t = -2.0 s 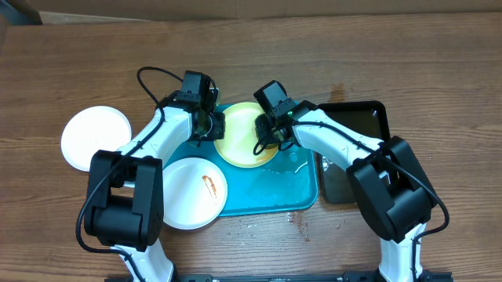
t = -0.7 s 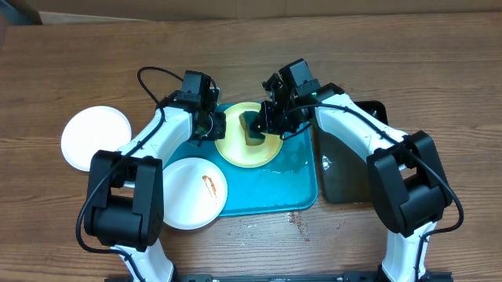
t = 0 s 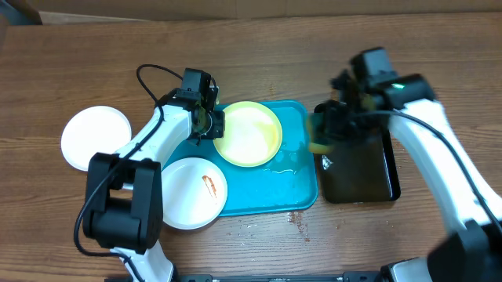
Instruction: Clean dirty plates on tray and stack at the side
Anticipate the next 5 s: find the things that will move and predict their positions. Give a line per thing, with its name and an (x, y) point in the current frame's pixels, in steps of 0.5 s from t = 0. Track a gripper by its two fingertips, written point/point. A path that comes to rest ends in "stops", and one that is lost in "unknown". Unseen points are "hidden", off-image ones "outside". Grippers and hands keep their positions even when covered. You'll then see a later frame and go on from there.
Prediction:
yellow plate: (248, 134) (249, 113) (257, 106) (255, 107) (253, 107) (234, 105) (194, 102) (161, 108) (134, 120) (107, 132) (96, 137)
green and yellow sponge: (318, 133) (364, 158) (364, 172) (366, 172) (369, 172) (373, 171) stops
robot's left gripper: (215, 129)/(215, 129) (221, 98)/(221, 98) (233, 97)/(233, 97) (233, 98)/(233, 98) (233, 98)/(233, 98) (232, 96)/(233, 96) (186, 103)/(186, 103) (65, 149)/(66, 149) (48, 157)/(48, 157) (70, 169)/(86, 137) (122, 191)/(137, 168)
robot's right gripper: (324, 137)/(324, 137) (369, 155)/(369, 155) (358, 171)/(377, 176) (359, 175)/(377, 180) (354, 167)/(382, 175) (359, 159)/(374, 164) (349, 154)/(383, 164) stops

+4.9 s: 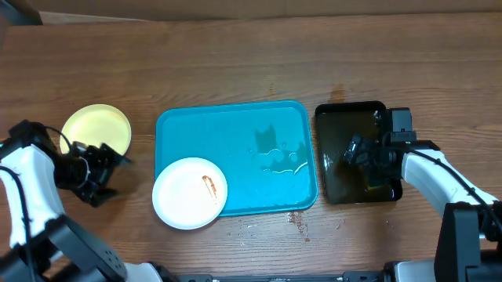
white plate: (190, 193) (190, 193) (190, 193) (191, 180) (206, 169) (223, 163) (230, 161) stops
green and yellow sponge: (375, 172) (375, 172) (375, 172) (375, 172) (375, 172) (375, 172) (375, 172) (375, 172) (372, 174) (367, 174) (362, 173)
robot's left gripper: (120, 191)/(134, 165) (132, 194)/(144, 183) (147, 209)/(157, 200) (163, 206)/(163, 206) (193, 173)/(193, 173) (188, 170)/(197, 166) (182, 155)/(194, 152) (190, 161)/(198, 160) (196, 159)/(203, 158) stops
robot's right gripper: (349, 154)/(383, 164) (349, 154)/(383, 164) (349, 154)/(383, 164) (349, 154)/(383, 164) (349, 154)/(383, 164) (349, 154)/(383, 164) (349, 154)/(383, 164) (349, 154)/(383, 164) (349, 177)/(385, 184) (358, 183)/(366, 185) (350, 178)/(370, 182)

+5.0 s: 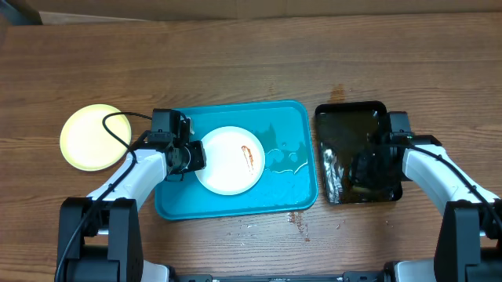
green and yellow sponge: (362, 173) (362, 169) (360, 166) (357, 164) (356, 162) (359, 166) (359, 167) (353, 163) (349, 158) (349, 158) (356, 159)
robot's right gripper: (350, 178)/(370, 182) (358, 168)/(364, 169) (348, 156)/(365, 160) (341, 151)/(359, 156) (349, 169)/(372, 175) (349, 176)/(372, 182) (345, 167)/(371, 173) (348, 160)/(356, 162) (341, 153)/(359, 158) (349, 165)/(349, 165) (360, 158)/(360, 158)

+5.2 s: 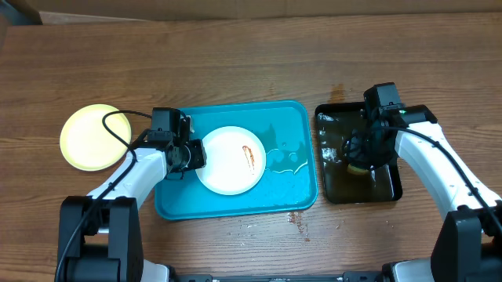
green and yellow sponge: (358, 159) (361, 167) (361, 169) (361, 169) (349, 156) (326, 129) hidden hidden hidden (246, 146) (237, 144)
robot's right gripper: (360, 160)/(360, 160) (363, 169)/(363, 169) (364, 171)/(364, 171) (364, 171)/(364, 171) (362, 164)/(362, 164) (290, 133)/(290, 133) (253, 147)/(253, 147) (248, 150)/(258, 141) (255, 146)/(260, 142) (259, 145)/(259, 145) (241, 146)/(241, 146)

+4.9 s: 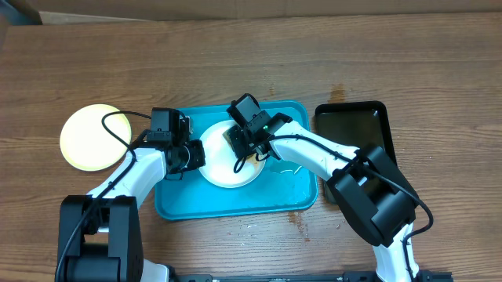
green and yellow sponge: (237, 143) (235, 146) (248, 142) (249, 154) (246, 153) (228, 146) (222, 148) (224, 150) (235, 144) (249, 134) (295, 134)
robot's right gripper: (243, 145)/(243, 145) (240, 147)/(240, 147) (252, 143)/(252, 143) (253, 156)/(253, 156) (248, 155)/(248, 155) (233, 147)/(233, 147) (227, 147)/(227, 147) (230, 149)/(230, 149) (237, 151)/(237, 151) (253, 133)/(253, 133) (314, 140)/(314, 140)

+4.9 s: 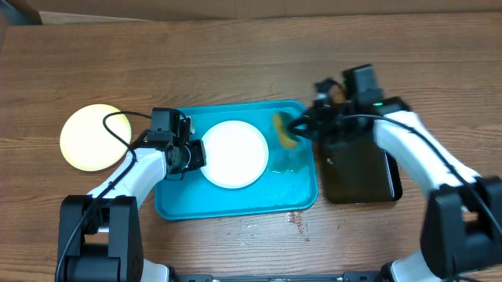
white plate: (234, 154) (234, 154) (244, 144) (261, 127) (273, 113) (260, 115) (241, 116) (162, 107) (109, 122) (96, 135) (95, 137)
green and yellow sponge: (285, 129) (331, 154) (349, 164) stops
robot's left gripper: (201, 158)/(202, 158) (201, 157)/(202, 157) (195, 153)/(195, 153) (214, 125)/(214, 125) (245, 111)/(245, 111) (240, 111)/(240, 111) (209, 109)/(210, 109) (103, 133)/(103, 133) (79, 151)/(79, 151) (68, 164)/(81, 139) (120, 131)/(144, 109)
robot's right gripper: (295, 133)/(295, 133) (350, 165)/(353, 166) (343, 155)/(377, 161) (354, 142)/(393, 148) stops

